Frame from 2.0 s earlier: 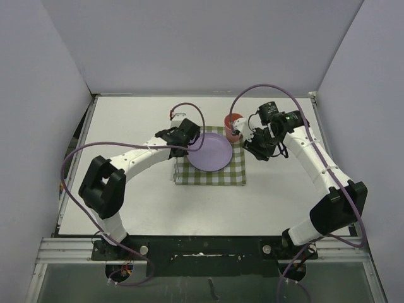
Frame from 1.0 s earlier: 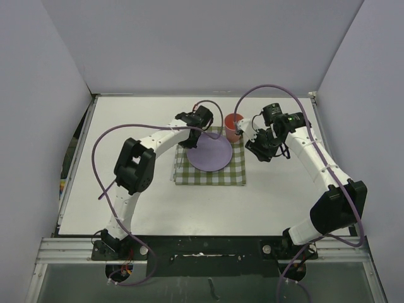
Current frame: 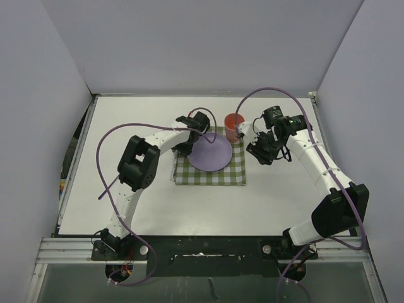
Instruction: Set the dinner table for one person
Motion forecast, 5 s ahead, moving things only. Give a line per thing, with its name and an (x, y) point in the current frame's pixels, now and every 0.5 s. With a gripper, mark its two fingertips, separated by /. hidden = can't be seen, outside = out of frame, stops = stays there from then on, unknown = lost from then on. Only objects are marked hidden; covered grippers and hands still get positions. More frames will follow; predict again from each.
robot's left gripper: (174, 151)/(180, 154) (180, 152)/(186, 154) (165, 139)/(171, 140) (181, 165)/(183, 165) (183, 157)/(185, 157) (186, 157)/(188, 157) (183, 156)/(188, 157) (186, 151)/(191, 152) (182, 153)/(187, 154) (180, 156)/(185, 157) (179, 156)/(183, 157)

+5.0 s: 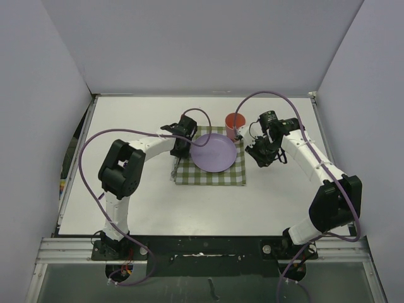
robot's left gripper: (179, 156)/(183, 157) (182, 156)/(183, 157) (182, 156)/(183, 156) (183, 154)/(184, 154) (184, 155)/(185, 155) (184, 154)/(185, 154) (184, 154)/(185, 154) (184, 154)/(186, 154) (183, 154)/(185, 154) (183, 154)/(185, 154) (178, 153)/(195, 151)

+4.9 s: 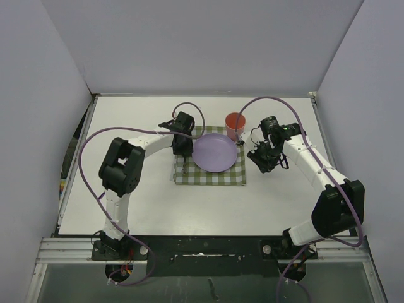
robot's left gripper: (182, 154)/(189, 153) (169, 157)/(190, 155) (163, 162)/(186, 160) (143, 163)/(169, 158) (147, 162)/(173, 159) (148, 162)/(173, 159) (150, 162)/(175, 159) (150, 163)/(175, 160) (152, 163)/(177, 160) stops
robot's right gripper: (262, 172)/(263, 170) (261, 170)/(262, 167) (249, 158)/(252, 154) (241, 142)/(246, 137) (241, 159)/(245, 154) (237, 159)/(241, 154) (240, 157)/(244, 152) (239, 157)/(243, 153) (240, 155)/(242, 153) (234, 155)/(235, 153) (229, 154)/(232, 151)

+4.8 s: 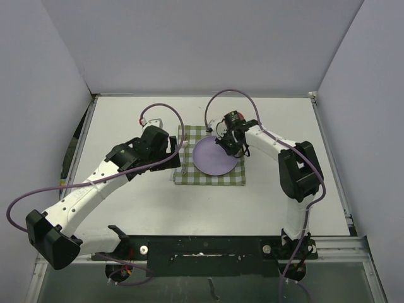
purple plate: (215, 155) (215, 155) (215, 155) (216, 163) (217, 165) (216, 165) (216, 165) (213, 163) (210, 161) (207, 154) (206, 153)
robot's left gripper: (153, 165)/(178, 161) (154, 167)/(178, 164) (154, 167)/(178, 164) (154, 167)/(178, 164) (154, 167)/(178, 164) (153, 169)/(177, 165) (153, 170)/(177, 166) stops
robot's right gripper: (228, 154)/(229, 153) (233, 155)/(237, 149) (235, 158)/(238, 153) (234, 155)/(236, 153) (230, 147)/(232, 145) (228, 152)/(231, 147) (230, 156)/(233, 152) (224, 147)/(225, 146) (220, 144)/(222, 142) (217, 136)/(218, 135) (218, 137)/(219, 136)

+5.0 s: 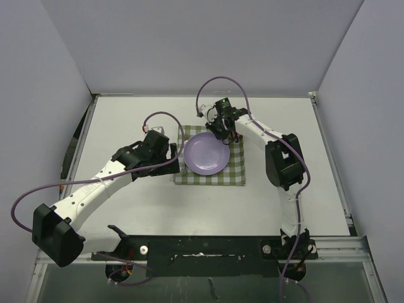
robot's left gripper: (153, 172)/(177, 169) (154, 172)/(178, 169) (155, 172)/(178, 169) (156, 170)/(180, 168) (166, 169)/(188, 167) (166, 166)/(188, 164) (161, 170)/(183, 168) (161, 172)/(183, 169) (162, 174)/(184, 172) stops
robot's right gripper: (218, 137)/(219, 136) (218, 138)/(219, 136) (219, 141)/(223, 136) (219, 136)/(222, 131) (240, 128)/(243, 124) (243, 121)/(251, 113) (239, 116)/(247, 108) (243, 120)/(245, 119) (243, 119)/(244, 117) (241, 117)/(242, 116) (239, 119)/(241, 117)

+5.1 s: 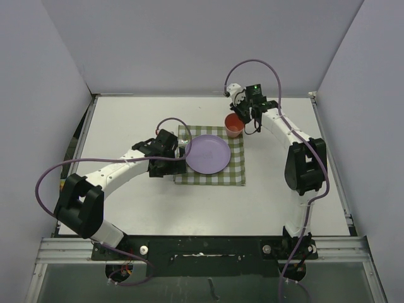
orange cup: (234, 126) (230, 127) (232, 129) (233, 131) (237, 130) (236, 132) (233, 133) (236, 130) (240, 128) (237, 134) (235, 132)
robot's right gripper: (239, 120)/(240, 118) (234, 122)/(236, 121) (236, 125)/(237, 123) (235, 127)/(237, 126) (243, 126)/(245, 125) (240, 135)/(243, 132) (238, 135)/(240, 133) (241, 131)/(243, 128) (245, 127)/(247, 125) (242, 135)/(244, 133) (239, 132)/(242, 129)

